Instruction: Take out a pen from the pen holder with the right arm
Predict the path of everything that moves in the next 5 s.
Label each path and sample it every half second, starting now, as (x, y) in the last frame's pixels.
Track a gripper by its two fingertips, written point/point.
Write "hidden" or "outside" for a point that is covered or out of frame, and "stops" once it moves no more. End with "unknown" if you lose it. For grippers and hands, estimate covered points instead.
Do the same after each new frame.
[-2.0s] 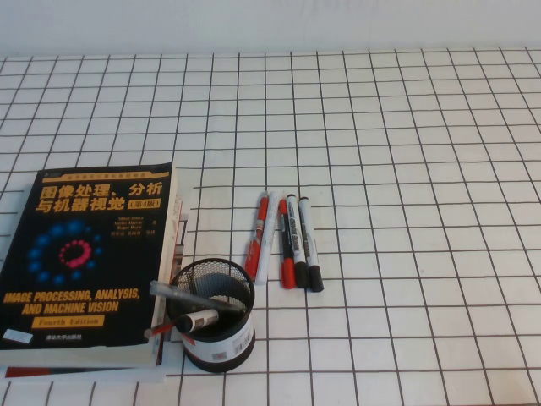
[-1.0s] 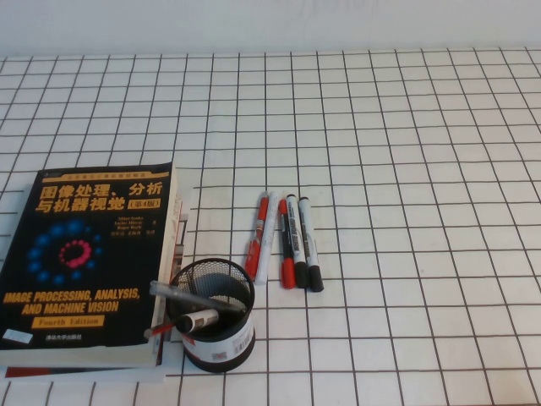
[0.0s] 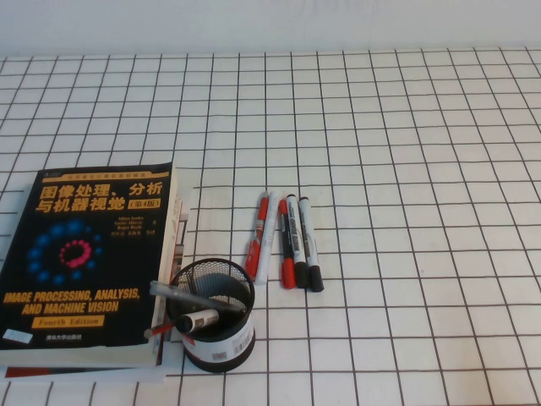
white marker with black cap: (204, 320) (204, 320) (204, 320) (204, 320) (204, 320) (204, 320) (204, 320) (205, 320) (205, 320) (204, 319) (204, 308)
thin red pen: (179, 323) (179, 323) (179, 323) (179, 323) (179, 323) (179, 323) (180, 323) (180, 324) (181, 324) (176, 319) (170, 315)
black robot gripper: outside outside outside (341, 239)/(341, 230) (287, 280)/(296, 266) (224, 339)/(252, 304) (199, 353)/(236, 310) (188, 341)/(224, 305) (177, 328)/(211, 300) (180, 321)/(201, 303) (185, 305)/(206, 289)

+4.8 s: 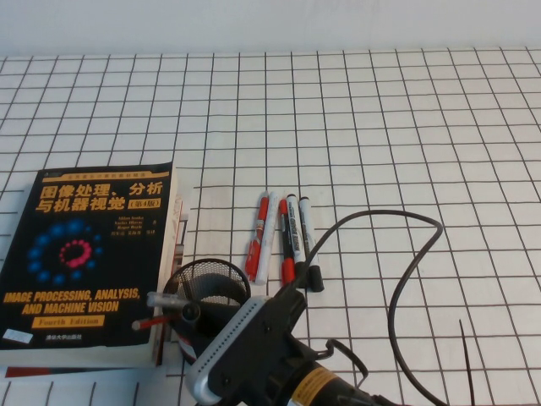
white marker with black cap: (201, 318) (208, 293) (245, 225) (319, 235) (345, 238) (326, 229) (326, 234) (324, 238) (327, 240) (337, 239) (337, 239)
thin red pen: (172, 318) (167, 310) (191, 328) (196, 332) stops
black robot gripper: (178, 320)/(199, 304) (197, 283)/(216, 265) (239, 212)/(264, 193) (314, 201)/(337, 189) (336, 206)/(356, 205) (317, 197)/(334, 196) (312, 204)/(329, 203) (306, 209)/(327, 208) (304, 201)/(326, 200) (309, 176)/(325, 173) (397, 230)/(408, 226)

